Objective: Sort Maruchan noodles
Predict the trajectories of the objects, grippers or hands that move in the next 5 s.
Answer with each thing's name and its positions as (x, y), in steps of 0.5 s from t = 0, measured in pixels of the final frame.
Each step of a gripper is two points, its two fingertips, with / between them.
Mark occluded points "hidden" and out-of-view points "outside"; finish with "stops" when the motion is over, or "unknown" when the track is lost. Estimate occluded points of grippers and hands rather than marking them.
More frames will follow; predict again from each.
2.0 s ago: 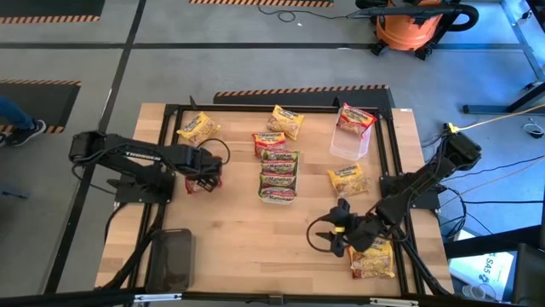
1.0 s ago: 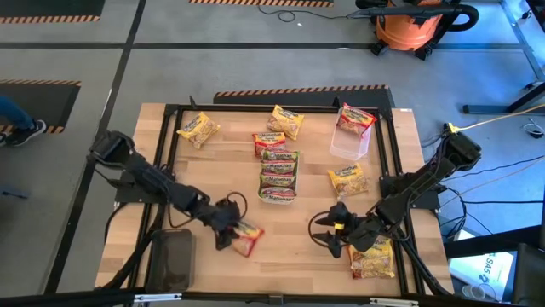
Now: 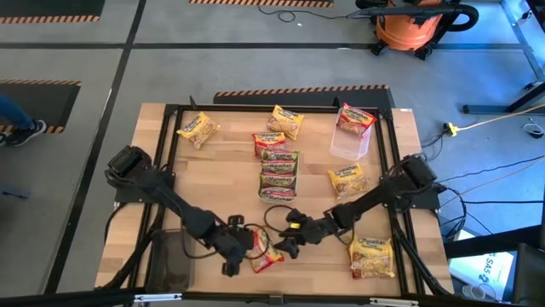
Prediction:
red noodle packet: (266, 250) (270, 252) (273, 253) (280, 249) (303, 224) (337, 156) (352, 130) (356, 128) stops
robot's left gripper: (248, 244)/(247, 256) (250, 249)/(250, 261) (257, 245)/(258, 257) (252, 243)/(252, 255) (240, 246)/(238, 259) (242, 243)/(238, 254) (248, 220)/(245, 230) stops
robot's right gripper: (272, 245)/(278, 236) (266, 253)/(272, 244) (264, 253)/(269, 245) (265, 249)/(267, 246) (290, 230)/(291, 225) (329, 158)/(331, 153) (349, 123)/(352, 118) (352, 131)/(353, 126) (349, 137)/(350, 133) (351, 133)/(354, 123) (354, 128)/(358, 117)

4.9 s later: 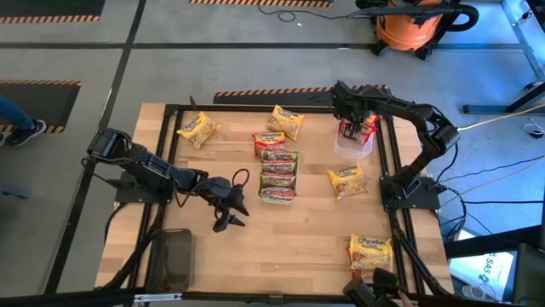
red noodle packet: (269, 145) (269, 145) (269, 145) (269, 145) (262, 156) (250, 176) (240, 196) (237, 222) (244, 239) (262, 249) (267, 247)
robot's left gripper: (249, 217)/(245, 226) (252, 213)/(249, 223) (246, 154)/(251, 164) (257, 132)/(262, 140) (252, 140)/(257, 147) (225, 155)/(230, 164) (225, 197)/(227, 207) (227, 224)/(228, 236) (233, 227)/(238, 237) (261, 242)/(258, 253) (254, 246)/(253, 258)
robot's right gripper: (354, 127)/(358, 116) (339, 129)/(345, 117) (313, 173)/(318, 161) (307, 189)/(312, 177) (307, 190)/(311, 178) (306, 190)/(311, 178) (304, 193)/(309, 182) (300, 218)/(303, 206) (295, 231)/(296, 218) (296, 236)/(296, 223) (287, 233)/(289, 223)

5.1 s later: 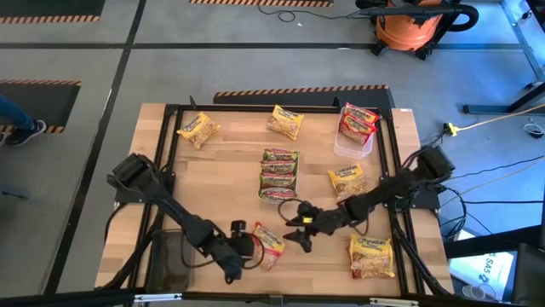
red noodle packet: (267, 246) (270, 246) (269, 247) (269, 248) (268, 249) (268, 249) (274, 233) (272, 234) (278, 233) (312, 189) (349, 130)
robot's left gripper: (253, 246)/(252, 258) (257, 243)/(257, 255) (260, 242)/(260, 254) (260, 242)/(260, 254) (250, 260)/(250, 272) (250, 260)/(252, 271) (262, 246)/(263, 257) (262, 245)/(263, 257) (252, 243)/(252, 256) (250, 242)/(250, 254) (255, 239)/(255, 251)
robot's right gripper: (283, 236)/(286, 226) (273, 246)/(278, 235) (270, 250)/(275, 239) (270, 251)/(275, 241) (269, 248)/(274, 238) (270, 250)/(275, 240) (268, 253)/(272, 242) (268, 248)/(270, 242) (278, 246)/(279, 240) (308, 203)/(309, 197) (347, 140)/(349, 135)

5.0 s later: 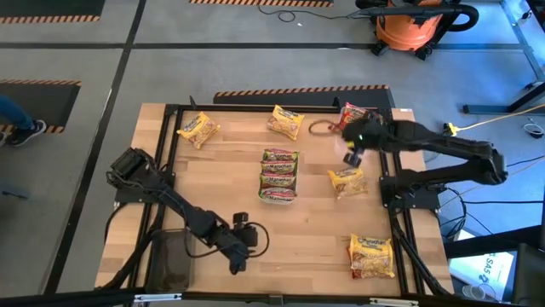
robot's right gripper: (347, 140)/(349, 135) (352, 136)/(355, 131) (353, 145)/(356, 141) (356, 139)/(363, 129) (359, 137)/(367, 128) (358, 128)/(366, 121) (345, 150)/(351, 144) (338, 200)/(341, 192) (339, 254)/(340, 245) (356, 288)/(357, 287) (363, 275)/(363, 274)

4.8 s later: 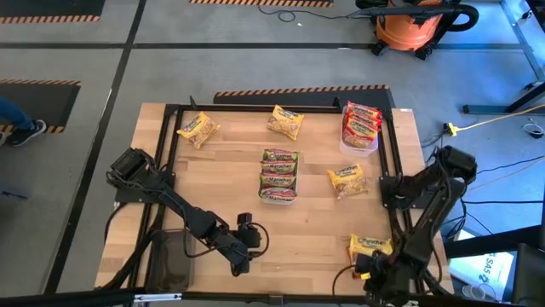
red noodle packet: (369, 263) (369, 257) (368, 254) (348, 249) (313, 242) (299, 238) (294, 237) (294, 238) (292, 241) (289, 244) (288, 244)
yellow noodle packet: (371, 255) (370, 236) (369, 225) stops
robot's left gripper: (262, 240)/(261, 252) (263, 236)/(263, 248) (263, 235)/(264, 248) (263, 237)/(263, 249) (266, 239)/(266, 251) (276, 244)/(276, 256) (282, 240)/(283, 251) (281, 239)/(282, 250) (279, 239)/(281, 251) (279, 242)/(279, 254) (268, 251)/(269, 263)
robot's right gripper: (363, 289)/(363, 288) (361, 241)/(361, 241) (368, 255)/(368, 255) (347, 264)/(347, 264) (301, 249)/(301, 249) (307, 226)/(307, 226) (301, 222)/(306, 213) (295, 232)/(300, 223) (292, 243)/(296, 234) stops

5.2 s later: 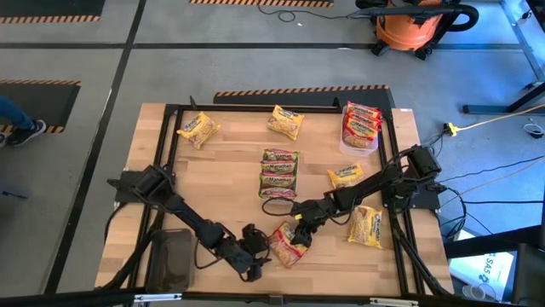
red noodle packet: (288, 244) (292, 239) (296, 234) (305, 220) (335, 171) (356, 138) stops
robot's left gripper: (269, 248)/(271, 259) (274, 237)/(276, 247) (274, 236)/(277, 247) (261, 251)/(260, 262) (261, 251)/(261, 262) stops
robot's right gripper: (290, 243)/(293, 234) (284, 244)/(286, 234) (285, 241)/(287, 236) (299, 227)/(300, 222) (332, 171)/(334, 166) (353, 131)/(356, 126) (357, 138)/(359, 134) (355, 146)/(357, 142) (361, 148)/(367, 136) (357, 163)/(365, 155) (347, 177)/(348, 176)

